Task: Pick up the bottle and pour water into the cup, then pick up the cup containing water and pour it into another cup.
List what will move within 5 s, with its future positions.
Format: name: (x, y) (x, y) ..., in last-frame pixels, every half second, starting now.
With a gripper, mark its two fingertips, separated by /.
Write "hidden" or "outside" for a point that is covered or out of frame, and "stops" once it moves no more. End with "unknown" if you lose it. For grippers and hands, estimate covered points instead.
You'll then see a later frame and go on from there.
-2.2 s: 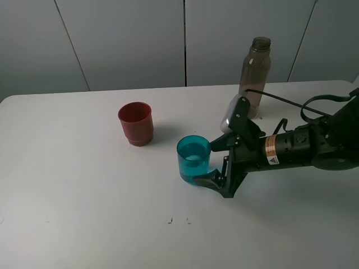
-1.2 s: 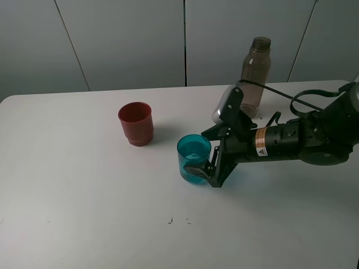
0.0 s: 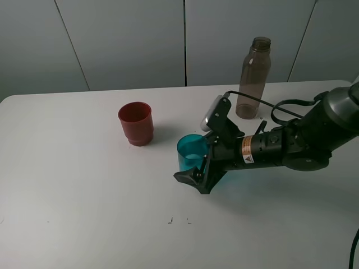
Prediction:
teal translucent cup: (194, 159) (194, 159) (194, 159) (194, 159) (192, 132) (191, 104) (190, 77) (182, 68) (168, 68) (161, 67) (158, 68)
black robot gripper: (173, 175)/(186, 144) (172, 172)/(185, 142) (173, 170)/(185, 142) (175, 167)/(183, 146) (173, 138)/(182, 121) (171, 108)/(181, 95) (170, 78)/(179, 69) (162, 70)/(172, 62) (147, 71)/(158, 63) (141, 72)/(152, 63) (141, 75)/(152, 65)

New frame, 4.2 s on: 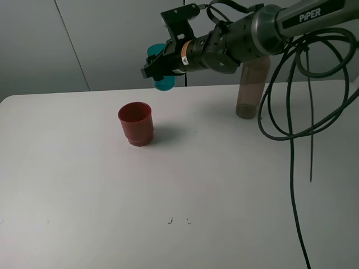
teal translucent cup: (162, 67) (160, 67) (157, 68) (156, 71) (155, 71) (155, 70) (153, 67) (151, 64) stops
black robot gripper: (141, 71)/(152, 62) (141, 73)/(152, 64) (141, 76)/(152, 66) (141, 79)/(152, 69) (142, 80)/(152, 69) (142, 80)/(152, 69) (142, 78)/(151, 66) (141, 77)/(149, 64) (143, 77)/(149, 63) stops

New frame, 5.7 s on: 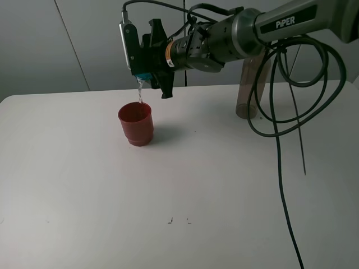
teal translucent cup: (150, 61) (149, 61) (148, 60) (146, 59) (144, 58) (142, 57) (138, 56) (135, 55) (135, 55) (140, 54) (145, 53)
black robot gripper: (145, 75)/(149, 60) (145, 74)/(146, 57) (145, 73)/(144, 55) (145, 71)/(141, 52) (144, 69)/(137, 50) (144, 67)/(133, 47) (141, 66)/(127, 46) (138, 64)/(122, 44) (136, 63)/(123, 45) (134, 62)/(130, 47) (133, 62)/(138, 49)

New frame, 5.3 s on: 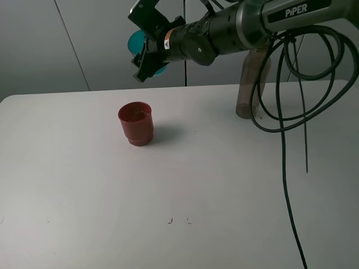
teal translucent cup: (148, 53) (174, 65) (213, 96) (226, 116) (232, 131) (232, 132) stops
black robot gripper: (132, 61)/(142, 50) (156, 71)/(166, 60) (194, 99)/(203, 87) (206, 116)/(215, 105) (211, 129)/(220, 118) (211, 131)/(221, 119) (211, 137)/(223, 121) (214, 147)/(233, 123) (238, 147)/(259, 125) (262, 127)/(283, 113) outside

